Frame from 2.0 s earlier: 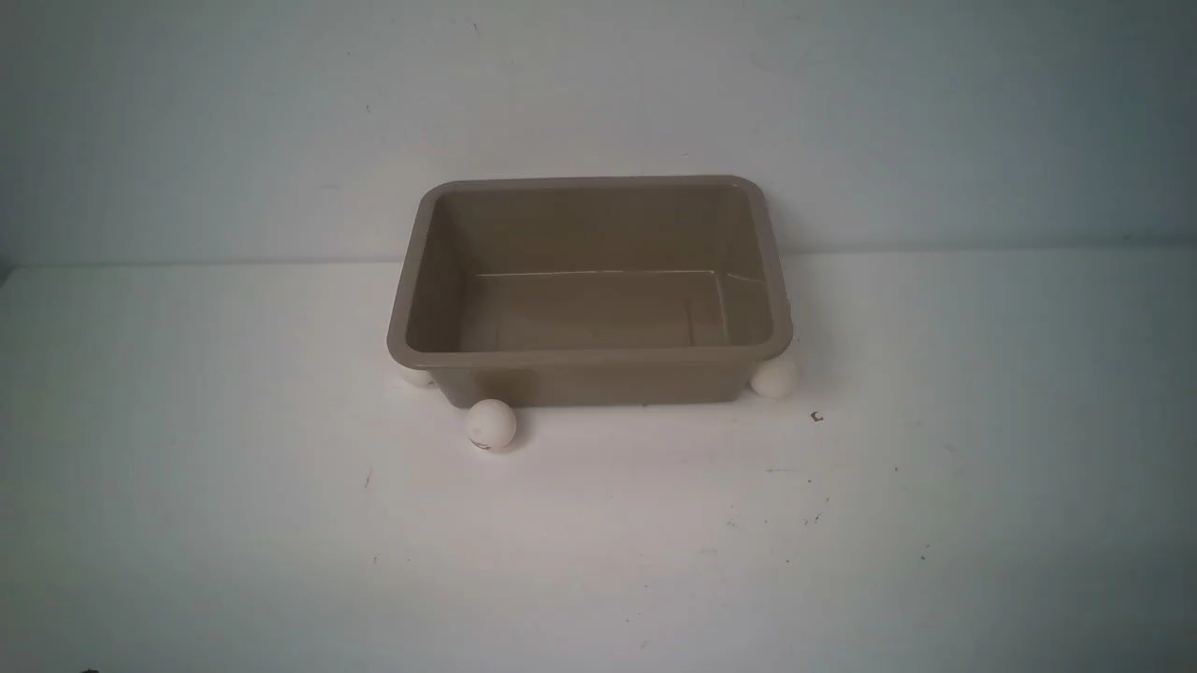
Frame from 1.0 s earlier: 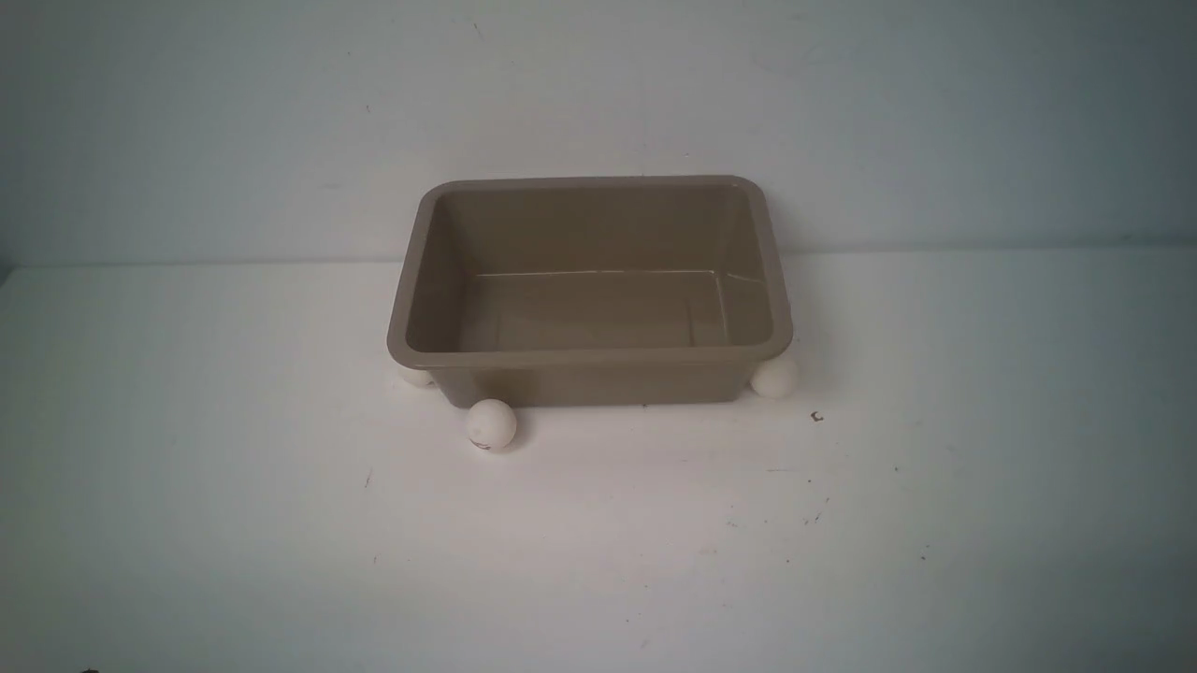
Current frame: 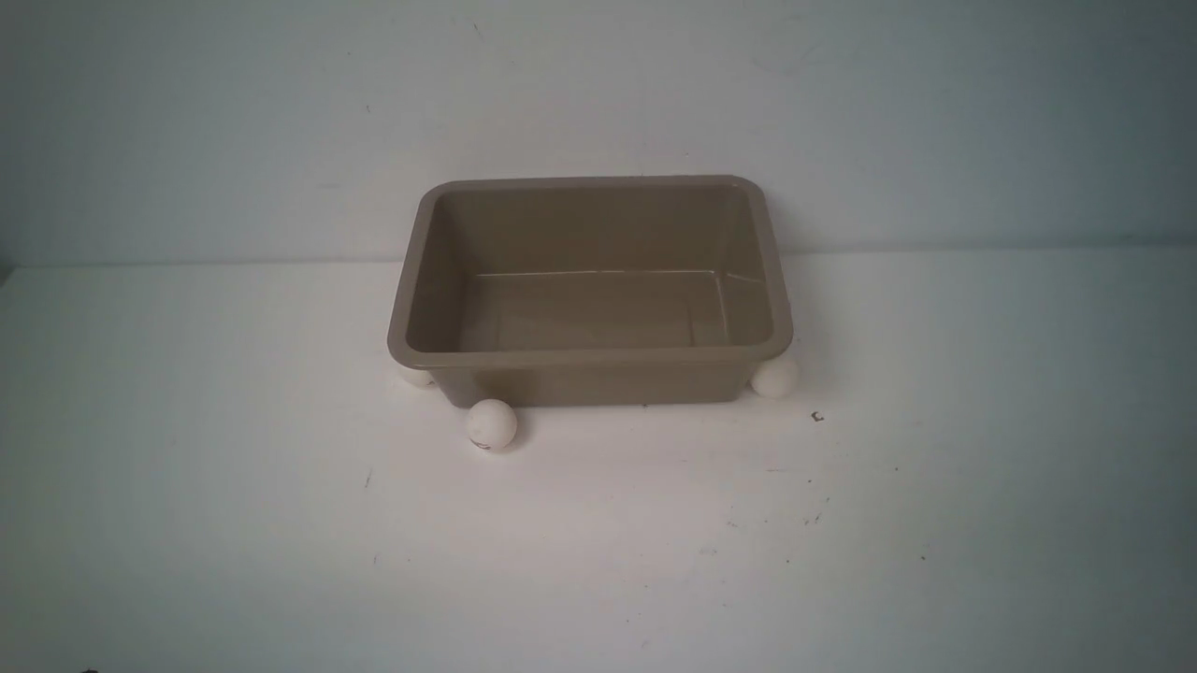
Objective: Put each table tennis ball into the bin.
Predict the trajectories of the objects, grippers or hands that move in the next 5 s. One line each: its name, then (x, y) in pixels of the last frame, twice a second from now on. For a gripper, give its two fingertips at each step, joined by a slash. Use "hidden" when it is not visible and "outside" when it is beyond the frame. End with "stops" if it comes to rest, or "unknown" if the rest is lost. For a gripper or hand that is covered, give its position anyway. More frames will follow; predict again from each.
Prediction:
robot's left gripper: outside outside outside outside outside outside (24, 633)/(93, 614) (24, 569)/(106, 575) (56, 523)/(146, 556) (5, 485)/(97, 511) (55, 469)/(139, 500)
robot's right gripper: outside outside outside outside outside outside outside outside outside (1119, 476)/(1155, 451) (978, 321)/(1008, 298)

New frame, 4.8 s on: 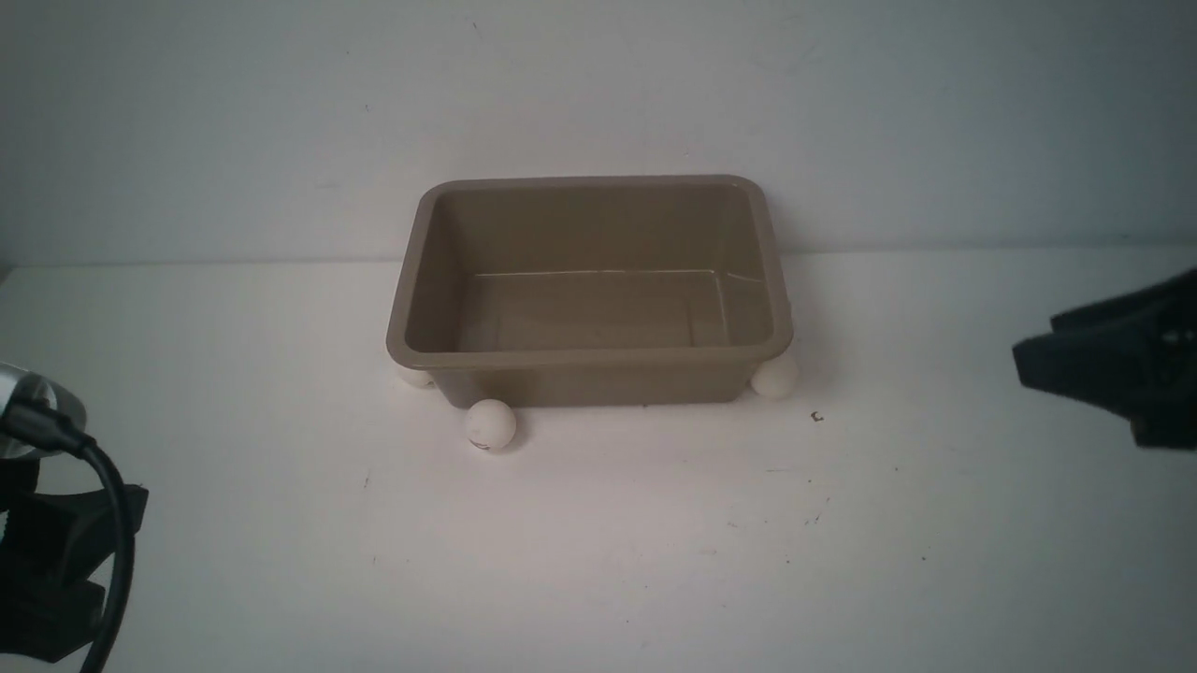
white table tennis ball: (774, 374) (774, 374) (774, 374) (774, 374) (774, 374) (774, 374) (774, 374) (774, 370) (823, 328) (765, 267) (692, 286)
robot's left gripper: (45, 476)/(130, 506) (82, 449)/(165, 475) (93, 450)/(174, 475) (99, 461)/(179, 487) (99, 459)/(179, 488) (99, 459)/(179, 488) (98, 458)/(178, 487) (98, 457)/(178, 486) (94, 450)/(175, 479) stops
robot's right gripper: (1028, 361)/(1056, 339) (939, 307)/(973, 283) (855, 356)/(878, 331) (806, 365)/(826, 331) (780, 373)/(796, 337) (766, 385)/(780, 349) (766, 378)/(782, 343) (763, 384)/(777, 357) (789, 373)/(803, 346) (774, 252)/(788, 224) (687, 268)/(702, 241)

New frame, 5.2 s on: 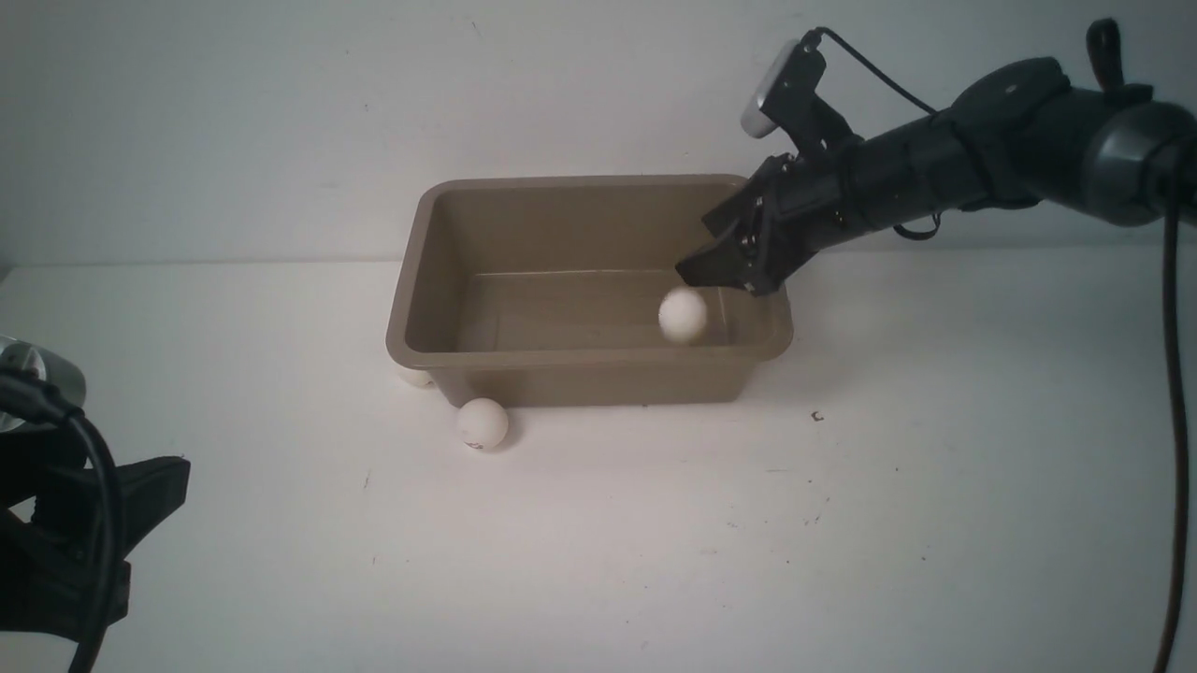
white table tennis ball: (683, 314) (633, 298) (593, 290) (565, 305) (549, 334) (542, 357) (541, 365) (531, 366) stops
white table tennis ball: hidden hidden hidden hidden hidden (825, 256) (744, 243) (690, 245) (651, 304) (615, 312) (587, 308)
robot's left gripper: (93, 448)/(174, 477) (90, 441)/(171, 469) (75, 424)/(159, 453) (72, 423)/(157, 451) (72, 423)/(157, 451) (72, 423)/(156, 451) (72, 423)/(156, 451) (78, 426)/(161, 454) (50, 422)/(136, 456) (154, 433)/(226, 449) (312, 401)/(365, 413)
robot's right gripper: (682, 266)/(702, 226) (846, 204)/(863, 162) (842, 298)/(849, 253) (768, 342)/(775, 295) (758, 315)/(766, 286) (815, 273)/(826, 245) (745, 256)/(749, 224) (688, 256)/(699, 218) (811, 124)/(835, 64) (898, 179)/(911, 124) (888, 157)/(904, 105)

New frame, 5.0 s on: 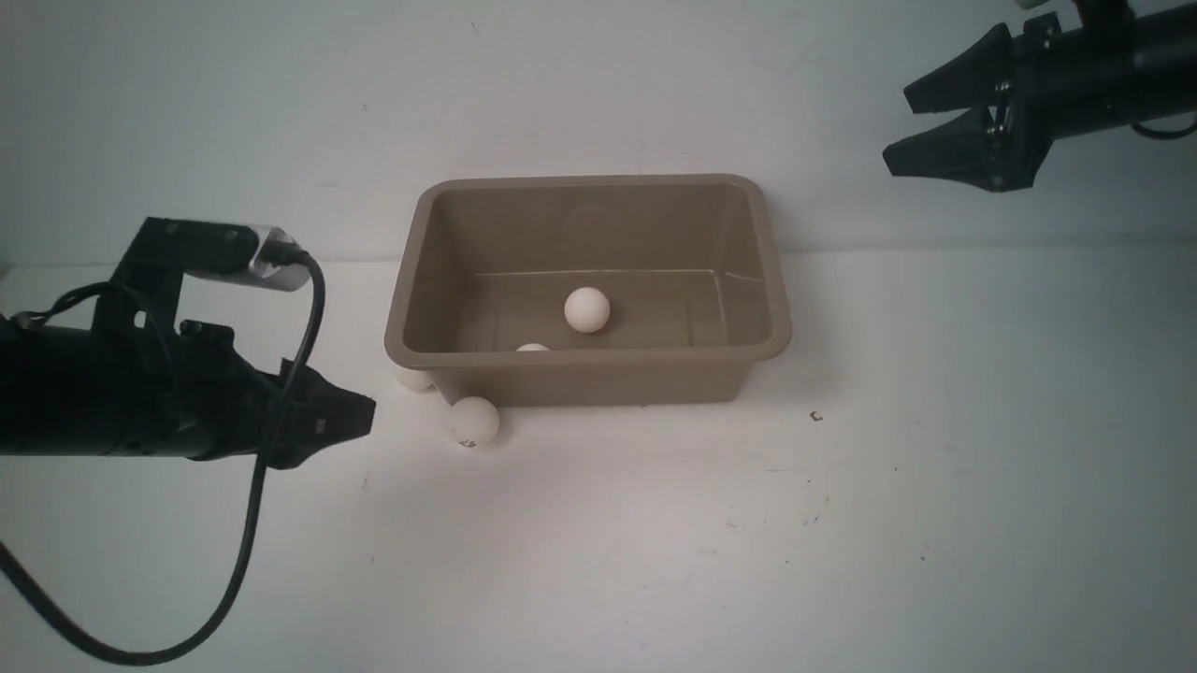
white table tennis ball: (587, 308) (578, 318) (584, 336) stops
white table tennis ball: (475, 421) (475, 421) hidden hidden hidden (569, 458) (621, 409) (561, 283) (557, 297) hidden hidden
robot's left gripper: (312, 401)/(365, 413) (380, 448)/(432, 456) (442, 429)/(496, 436) (466, 425)/(519, 435) (472, 426)/(521, 435) (529, 436)/(565, 441) (616, 436)/(645, 445) (542, 229)/(577, 251) (519, 244)/(563, 280) (388, 123)/(432, 162) (245, 105)/(289, 140)
robot's right gripper: (888, 157)/(904, 105) (833, 165)/(846, 111) (810, 170)/(822, 115) stops

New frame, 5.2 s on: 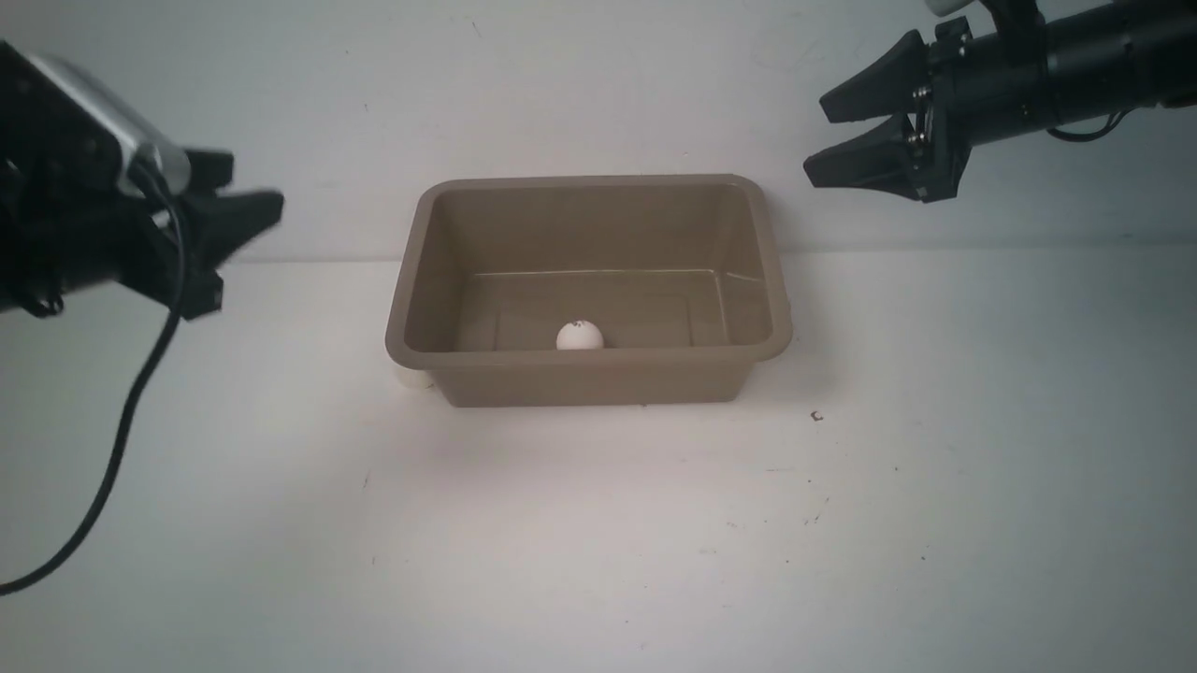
white table tennis ball: (415, 365) (415, 365) (415, 365) (415, 365) (415, 365) hidden hidden hidden hidden (393, 275) (442, 265)
robot's left gripper: (235, 165)/(274, 196) (310, 327)/(335, 357) (359, 359)/(382, 389) (380, 361)/(402, 390) (397, 369)/(417, 399) (394, 338)/(416, 366) (396, 338)/(417, 365) (409, 326)/(429, 353) (428, 326)/(447, 352) (390, 280)/(411, 307) (392, 242)/(414, 267)

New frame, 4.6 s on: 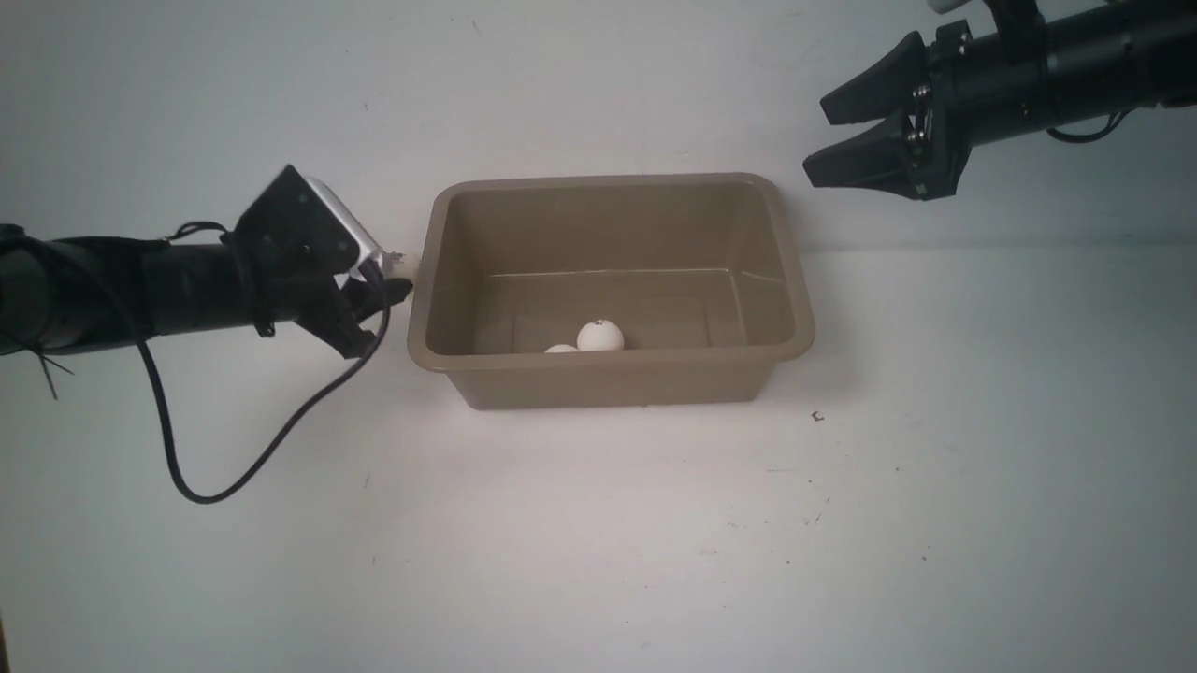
white table tennis ball: (393, 275) (455, 263) (509, 275) (550, 305) (591, 295) (630, 302) (660, 316) (664, 319) (655, 314) (639, 308) (628, 307)
robot's left gripper: (383, 260)/(406, 287) (414, 234)/(434, 260) (516, 256)/(535, 289) (339, 154)/(380, 189) (325, 223)/(356, 267) (371, 253)/(400, 288) (402, 266)/(432, 303) (415, 293)/(443, 331) (424, 262)/(453, 299) (426, 281)/(427, 282) (413, 269)/(417, 275)

